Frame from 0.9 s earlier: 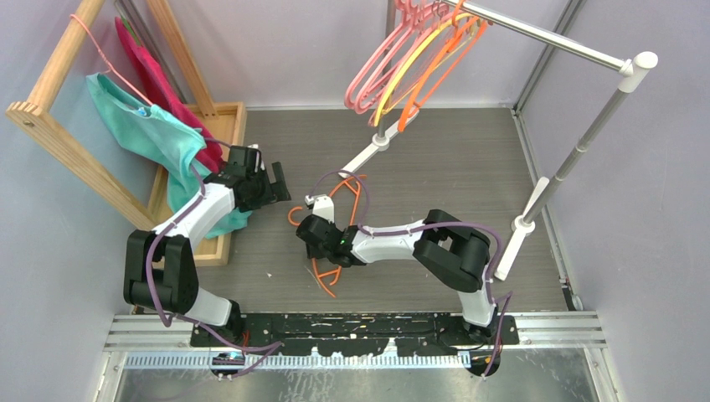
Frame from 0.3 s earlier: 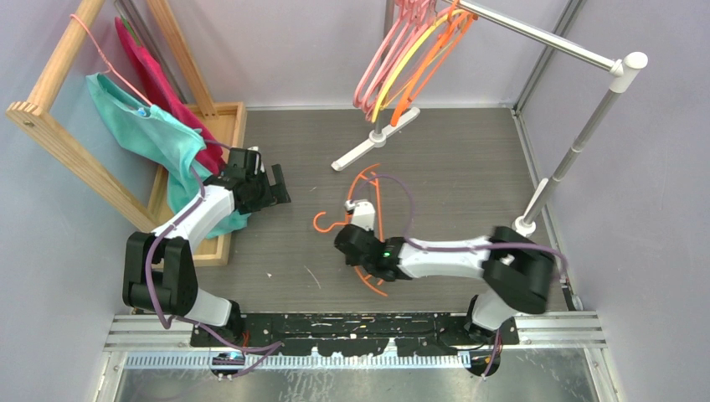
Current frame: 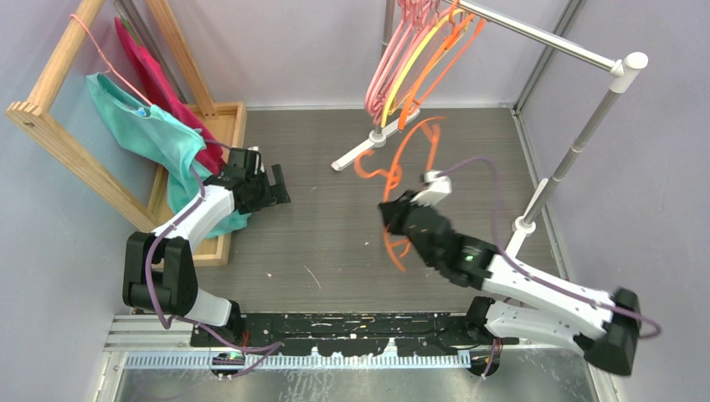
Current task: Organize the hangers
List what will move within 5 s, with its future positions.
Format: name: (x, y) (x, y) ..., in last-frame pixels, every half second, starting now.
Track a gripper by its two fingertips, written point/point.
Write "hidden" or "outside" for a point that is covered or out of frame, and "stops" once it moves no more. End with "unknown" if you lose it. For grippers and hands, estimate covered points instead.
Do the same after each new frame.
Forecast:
orange plastic hanger: (405, 187) (440, 126) (423, 150) (409, 180) (436, 152) (442, 125) (473, 88) (477, 61) (480, 53) (480, 55) (465, 58)
robot's right gripper: (382, 205)/(384, 205) (424, 137)/(425, 137) (403, 161)/(404, 162) (395, 196)/(396, 196) (416, 180)/(417, 180) (417, 141)/(418, 141) (451, 95)/(451, 96) (452, 75)/(453, 76) (456, 64)/(456, 64) (460, 66)/(461, 70) (454, 93)/(467, 110)

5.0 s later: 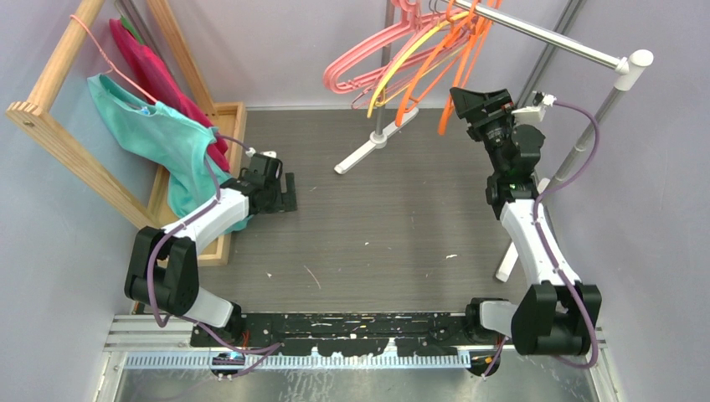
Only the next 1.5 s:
orange plastic hanger: (466, 58) (446, 67) (456, 66) (449, 66)
robot's left gripper: (261, 209)/(292, 206) (270, 218)/(300, 218) (275, 216)/(306, 217) (276, 214)/(307, 215)
robot's right gripper: (454, 89)/(465, 107) (440, 163)/(467, 176) (397, 200)/(428, 200) (397, 195)/(428, 195)

